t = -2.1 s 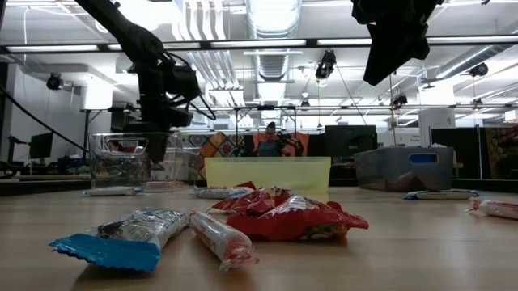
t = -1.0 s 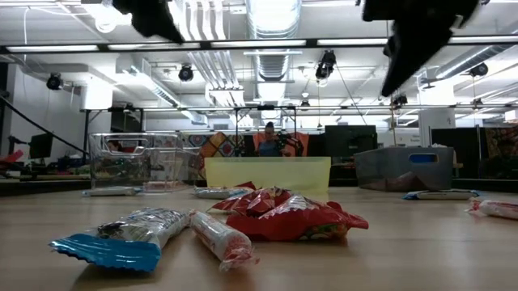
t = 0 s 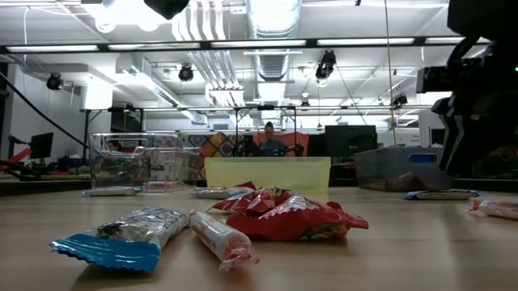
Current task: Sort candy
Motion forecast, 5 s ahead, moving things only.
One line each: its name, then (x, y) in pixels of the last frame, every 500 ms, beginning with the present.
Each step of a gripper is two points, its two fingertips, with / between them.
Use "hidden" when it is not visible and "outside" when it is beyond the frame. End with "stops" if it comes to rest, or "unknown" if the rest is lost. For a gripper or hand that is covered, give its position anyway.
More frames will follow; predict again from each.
white and blue Hershey's bar: (441, 195) (435, 194) (435, 194) (435, 194) (429, 192) (411, 175) (402, 173) (413, 200) (413, 200) (413, 200) (411, 194)
robot's left gripper: outside outside outside outside outside outside outside (216, 7)/outside outside outside outside
robot's right gripper: (450, 172)/(444, 169) (443, 187)/(439, 184) (428, 174)/(423, 171) (447, 190)/(434, 181) (451, 209)/(444, 203) (431, 188)/(431, 188) (389, 121)/(389, 121) (379, 136)/(379, 136) (391, 164)/(391, 164) (401, 187)/(390, 185) (414, 226)/(399, 218)

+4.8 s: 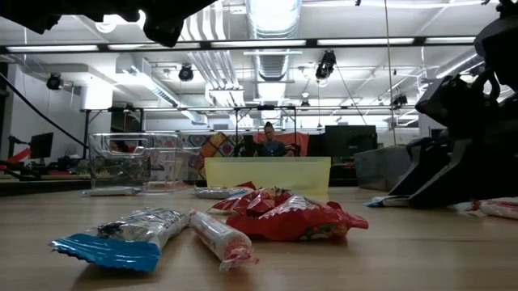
white and blue Hershey's bar: (413, 200) (408, 185) (402, 170) (373, 102) (344, 35) (337, 39) (324, 40) (299, 36) (284, 36) (282, 43) (276, 62)
robot's left gripper: outside outside (231, 10)/outside (289, 54)/(289, 49) (306, 43)/(306, 33) (314, 43)/(313, 41) (300, 65)/(300, 64) (267, 51)/(267, 50) (279, 34)/(279, 33) (276, 41)/(276, 39) (251, 48)/(248, 32)
robot's right gripper: (410, 211)/(392, 204) (410, 225)/(403, 221) (386, 167)/(383, 171) (356, 81)/(355, 98) (326, 26)/(323, 47) (313, 30)/(312, 52) outside/(312, 42) (323, 35)/(317, 62) (293, 27)/(291, 52) (292, 36)/(292, 39) (283, 30)/(283, 32)

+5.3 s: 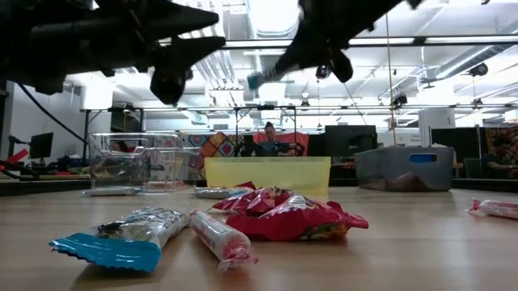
white and blue Hershey's bar: (273, 73) (267, 133) (295, 157) (278, 157) hidden hidden hidden hidden hidden hidden hidden
red candy packet: (253, 203) (253, 203) (253, 203) (253, 203) (253, 203) (253, 203) (253, 203) (253, 203) (253, 203) (256, 202) (263, 188)
robot's left gripper: (222, 38)/(217, 21) (199, 15)/outside (198, 21)/(192, 6) (199, 22)/(194, 8) (199, 22)/(194, 8) (199, 30)/(194, 15) (209, 59)/(204, 45) (199, 68)/(176, 53) (231, 137)/(214, 137) (239, 202)/(230, 214) (232, 212)/(230, 214)
robot's right gripper: (280, 71)/(280, 72) (274, 123)/(275, 123) (289, 156)/(290, 156) (273, 151)/(274, 152) (272, 162)/(277, 164) (274, 155)/(286, 158) (276, 100)/(283, 106) (331, 50)/(329, 66) (377, 57)/(372, 76) (386, 57)/(379, 78) (374, 52)/(368, 73)

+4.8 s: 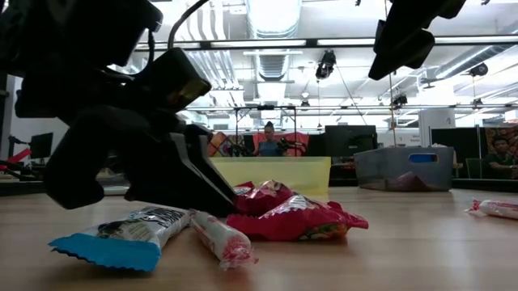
red candy packet: (259, 200) (269, 171) (283, 137) (304, 97) (325, 57) (326, 57) (331, 63) (358, 92) (384, 121) (395, 153) (398, 173)
robot's left gripper: (234, 209)/(229, 216) (232, 197)/(232, 198) (270, 137)/(270, 137) (283, 86)/(283, 86) (297, 54)/(297, 54) (297, 53)/(297, 53) (292, 58)/(291, 65) (261, 76)/(260, 84) (218, 52)/(219, 49) (201, 56)/(202, 50) (199, 53)/(199, 44)
robot's right gripper: (379, 56)/(374, 76) (357, 53)/(359, 75) (338, 56)/(346, 82) (335, 67)/(341, 91) (322, 42)/(326, 70) (322, 53)/(322, 55) (322, 54)/(322, 54) (341, 87)/(341, 88) (372, 108)/(373, 108) (395, 146)/(395, 146) (394, 160)/(394, 160)

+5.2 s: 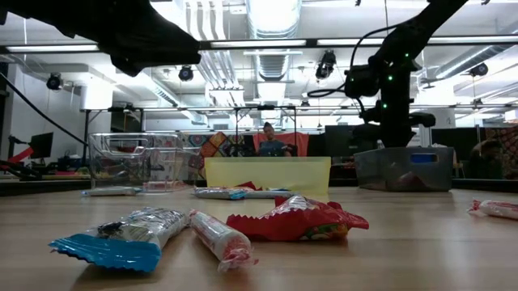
robot's left gripper: (198, 57)/(197, 49) (197, 59)/(197, 51) (197, 60)/(196, 52) (197, 60)/(196, 52) (197, 60)/(196, 52) (156, 72)/(146, 55) outside outside outside outside outside
robot's right gripper: (394, 159)/(395, 159) (390, 160)/(390, 160) (388, 161)/(388, 161) (387, 161)/(388, 161) (386, 160)/(392, 159) (366, 111)/(374, 112) (360, 62)/(366, 65) (352, 69)/(358, 72) stops

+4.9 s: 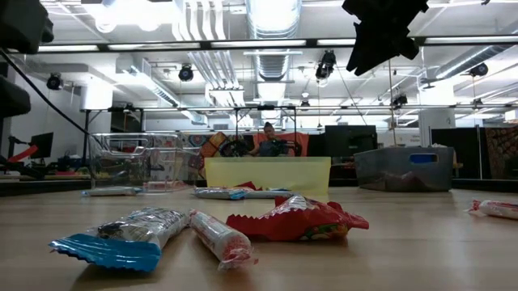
Smarties candy roll: hidden (40, 96) (116, 99) (144, 125) (154, 156) (160, 171) (160, 178) (160, 185) stops
robot's left gripper: outside (18, 114)/(13, 113) (130, 101)/(129, 101) (146, 127)/(145, 128) (157, 158)/(156, 159) (161, 175)/(160, 175) (163, 175)/(158, 177) (163, 126)/(162, 127) (190, 37)/(189, 32) (183, 20)/(181, 13) (188, 22)/(185, 15)
robot's right gripper: (350, 71)/(356, 74) (350, 66)/(356, 70) (366, 46)/(369, 55) (373, 75)/(376, 82) (380, 89)/(381, 96) (378, 88)/(380, 95) (376, 86)/(378, 94) (373, 89)/(379, 96) (462, 143)/(469, 150) outside (491, 197)/(496, 195)

